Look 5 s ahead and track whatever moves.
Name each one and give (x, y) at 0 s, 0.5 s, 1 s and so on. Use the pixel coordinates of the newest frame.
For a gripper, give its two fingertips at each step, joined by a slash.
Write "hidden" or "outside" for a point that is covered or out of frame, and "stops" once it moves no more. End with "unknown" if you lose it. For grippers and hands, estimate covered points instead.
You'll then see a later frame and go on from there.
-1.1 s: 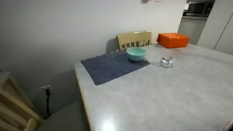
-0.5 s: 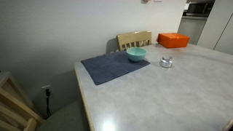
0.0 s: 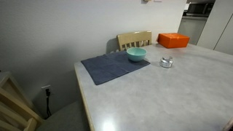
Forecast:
gripper: outside outside (208, 32)/(217, 35) (205, 32)/(213, 36) (185, 39)/(187, 43) (176, 47)/(177, 51) (173, 48)/(172, 53) (170, 54)/(167, 59) (167, 54)/(164, 59) (169, 55)/(166, 60) (170, 56)/(167, 60)

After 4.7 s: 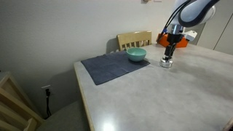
silver jar lid: (167, 59) (167, 59) (167, 60) (167, 60) (166, 58) (166, 57) (171, 55) (176, 53) (179, 52) (175, 55) (172, 56)
gripper: (170, 56)/(167, 60) (170, 56)/(166, 60) (169, 56)/(166, 60) (168, 57)/(166, 61) (167, 57)/(165, 61) (167, 54)/(165, 58) (176, 42)/(174, 45) (183, 45)/(180, 47) (179, 52)/(177, 55) (174, 55)/(172, 58) (173, 55)/(170, 59)

